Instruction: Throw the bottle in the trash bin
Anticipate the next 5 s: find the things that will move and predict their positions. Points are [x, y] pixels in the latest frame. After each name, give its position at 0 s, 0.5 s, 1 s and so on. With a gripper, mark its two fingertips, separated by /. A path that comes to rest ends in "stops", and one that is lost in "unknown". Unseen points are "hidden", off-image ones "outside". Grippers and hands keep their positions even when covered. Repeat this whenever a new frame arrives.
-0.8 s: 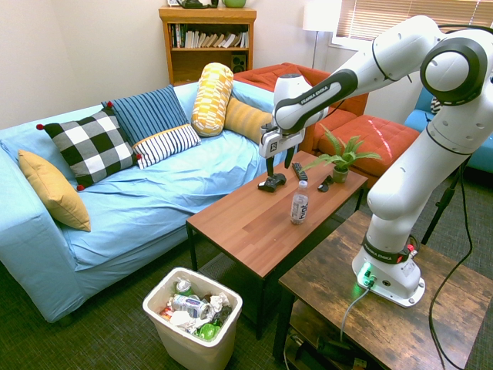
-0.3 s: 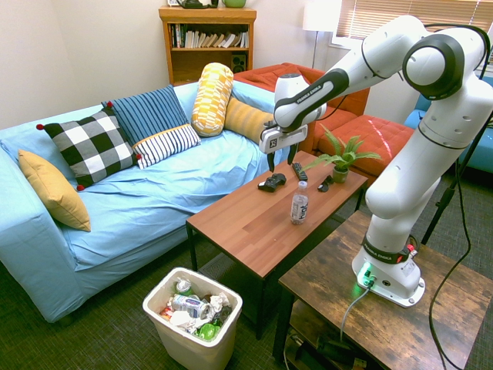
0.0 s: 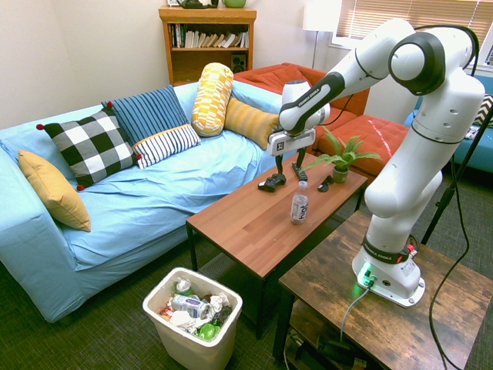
clear plastic water bottle: [300, 204] [300, 204] [300, 204] [299, 204] [299, 204] [298, 203] [285, 189] [249, 182] [214, 219] [193, 249] [186, 262]
robot gripper: [280, 173]/[298, 167] [291, 184]/[309, 177] [294, 191]/[311, 185] [295, 193]/[310, 188] [296, 194]/[308, 190] [296, 193]/[305, 190] [285, 181]/[294, 177] [248, 172]/[258, 169] [211, 212]/[222, 207] [188, 244]/[199, 237] [185, 251]/[199, 242]

